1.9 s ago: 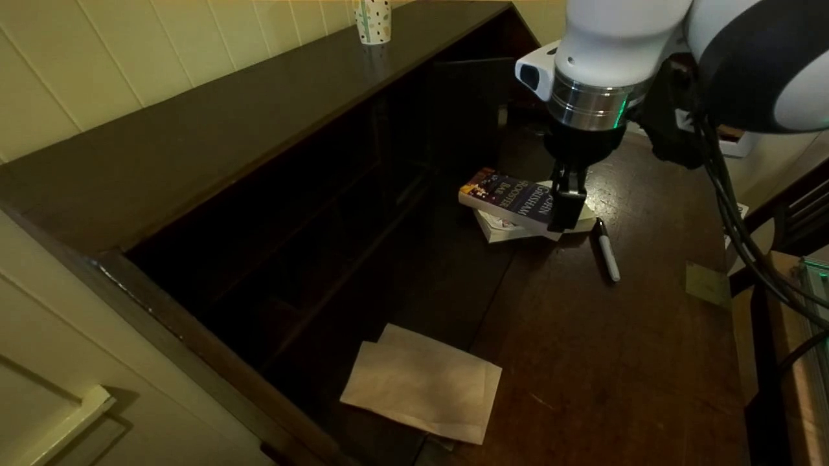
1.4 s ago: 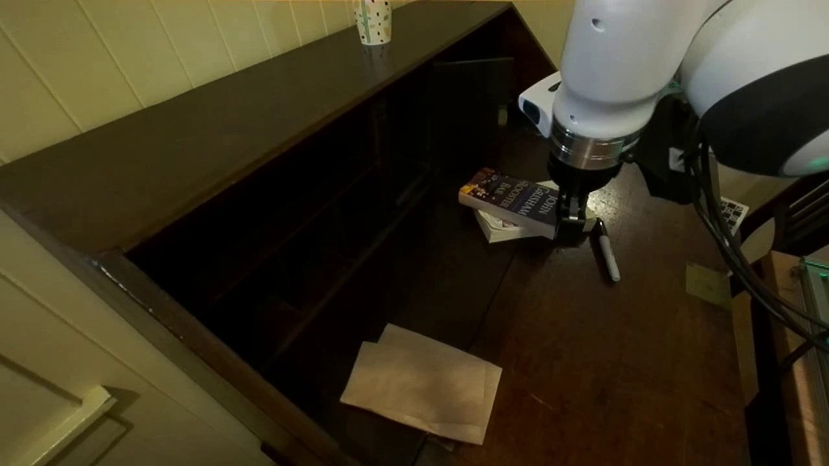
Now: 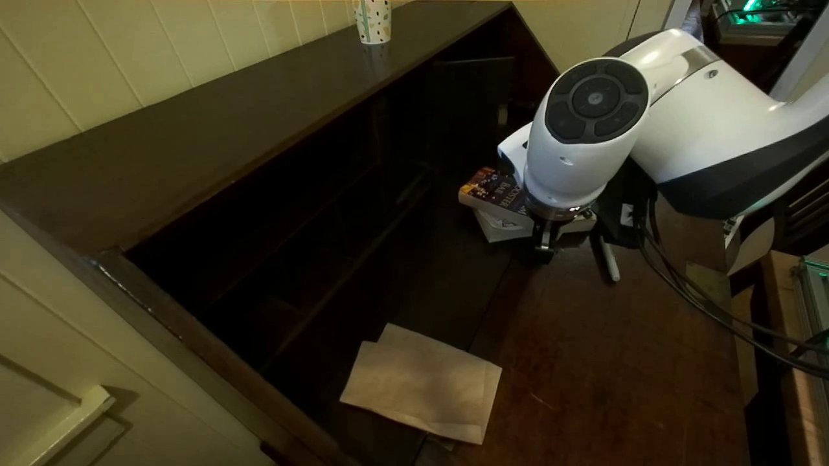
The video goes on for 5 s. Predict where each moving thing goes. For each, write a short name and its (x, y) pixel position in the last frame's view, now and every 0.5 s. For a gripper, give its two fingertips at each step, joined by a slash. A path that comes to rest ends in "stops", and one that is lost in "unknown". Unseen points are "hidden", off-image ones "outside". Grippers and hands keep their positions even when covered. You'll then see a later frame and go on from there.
purple paperback book: (521, 203) (521, 203) (521, 203) (521, 203) (521, 203) (519, 204) (518, 205) (515, 201) (509, 195) stops
gripper: (544, 202)/(537, 249) (539, 204)/(534, 252) (541, 201)/(538, 250) (536, 191)/(535, 240) (534, 201)/(535, 240) (533, 201)/(534, 225) (533, 200)/(534, 224) (530, 194)/(531, 218) (525, 184)/(525, 209) (523, 187)/(524, 211) (523, 181)/(523, 217)

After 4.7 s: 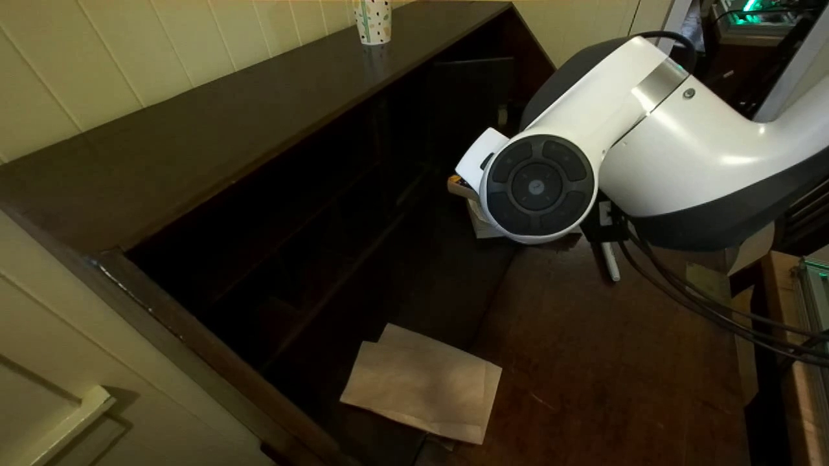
purple paperback book: (506, 193) (506, 193) (506, 193) (506, 193) (506, 192) (505, 193) (497, 198) (493, 205) (500, 211) (507, 217) (512, 222)
gripper: (523, 188)/(524, 211) (524, 177)/(520, 226) (531, 182)/(522, 226) (537, 174)/(525, 203) (531, 170)/(526, 178) (535, 195)/(535, 195) (525, 203)/(525, 203) (518, 211)/(518, 211) (518, 214)/(513, 225) (531, 236)/(520, 270) (546, 225)/(538, 263)

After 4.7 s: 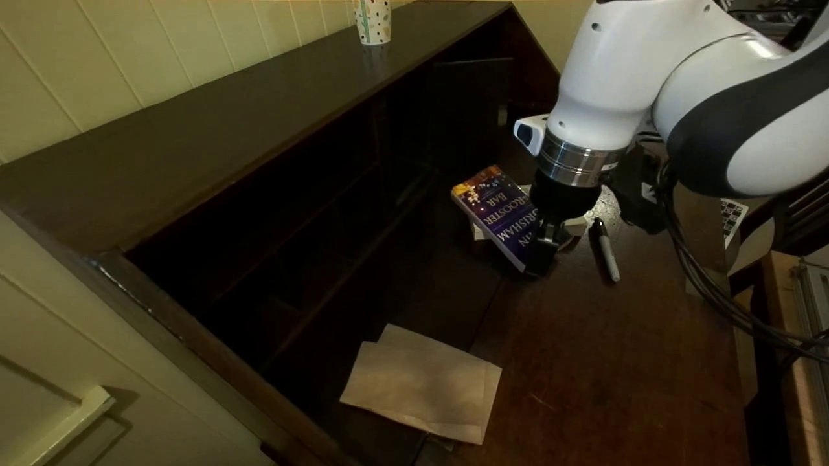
gripper: (538, 238)/(528, 277) (548, 216)/(541, 254) (557, 200)/(552, 241) (569, 198)/(568, 248) (570, 197)/(568, 246) (558, 202)/(557, 258) (537, 209)/(540, 264) (519, 214)/(526, 269) (511, 218)/(522, 272) (504, 220)/(518, 272) (507, 215)/(518, 267)

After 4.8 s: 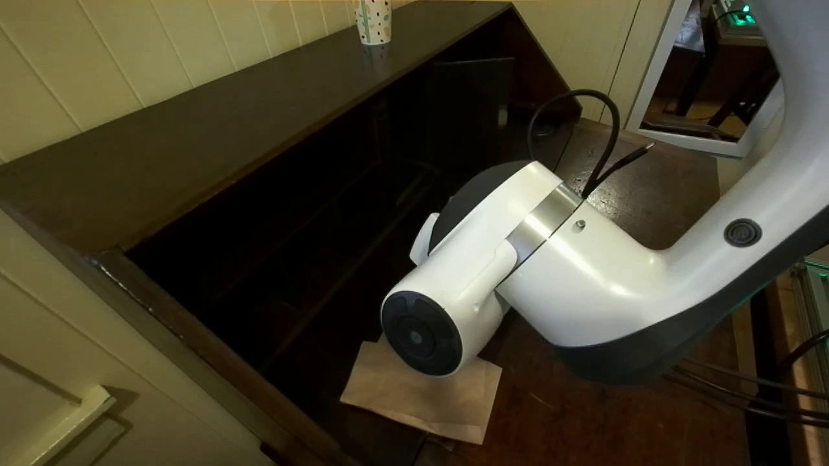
purple paperback book: hidden (513, 223) (513, 223) (513, 223) (513, 223) (512, 221) (507, 221) hidden hidden hidden (477, 177)
gripper: (504, 218)/(517, 269) (513, 213)/(520, 265) (525, 207)/(525, 259) (536, 204)/(531, 255) (543, 214)/(538, 247) (544, 223)/(542, 238) (541, 222)/(538, 237) (526, 213)/(521, 229) (512, 209)/(505, 225) (511, 204)/(501, 219) (514, 199)/(504, 213)

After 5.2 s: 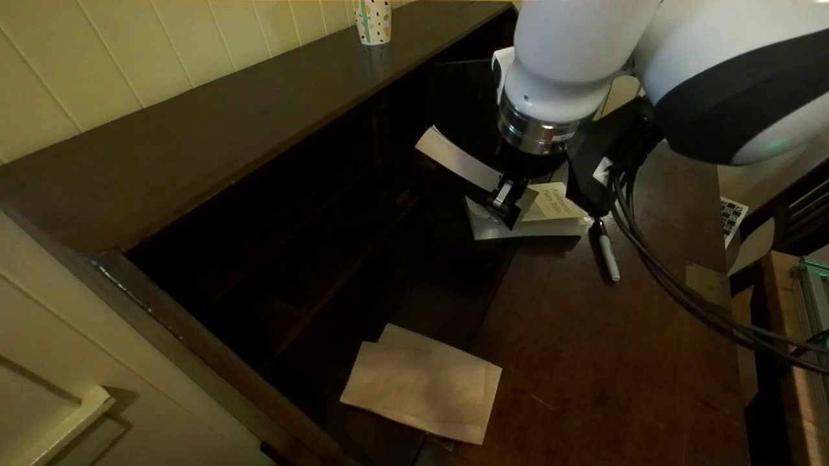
purple paperback book: (477, 177) (477, 181) (479, 172) (479, 173) (480, 156) (475, 137) (457, 142) (443, 146) (430, 150) (417, 154) (408, 159)
gripper: (511, 195)/(502, 209) (512, 194)/(504, 206) (515, 184)/(507, 195) (515, 186)/(507, 197) (513, 169)/(506, 179) (506, 150)/(498, 159) (488, 152)/(482, 160) (474, 161)/(469, 170) (463, 148)/(458, 156) (445, 161)/(442, 169) (436, 167)/(432, 175)

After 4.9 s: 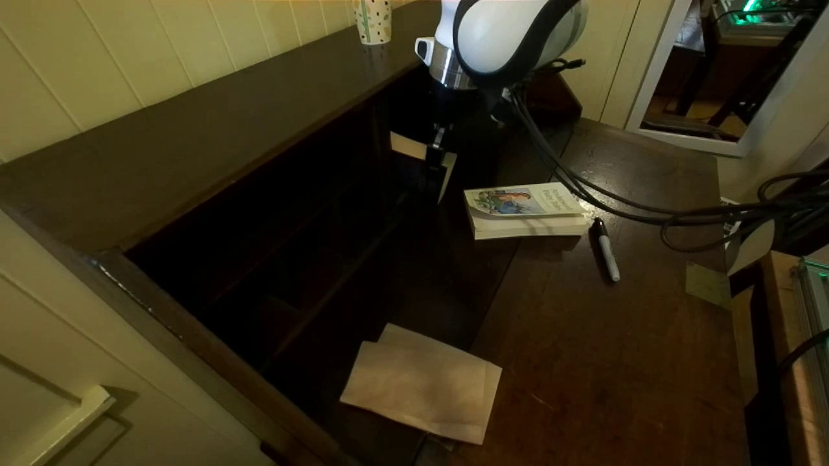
purple paperback book: (409, 159) (401, 156) (397, 157) (392, 156) (384, 153) (380, 153) (380, 154) (384, 158) (389, 163) (394, 169) (395, 170)
gripper: (437, 167)/(433, 175) (428, 164)/(424, 173) (424, 166)/(420, 175) (419, 164)/(415, 172) (408, 163)/(404, 170) (405, 163)/(400, 170) (402, 162)/(397, 172) (409, 152)/(396, 172) (411, 148)/(396, 172) (412, 137)/(398, 163) (409, 131)/(389, 162)

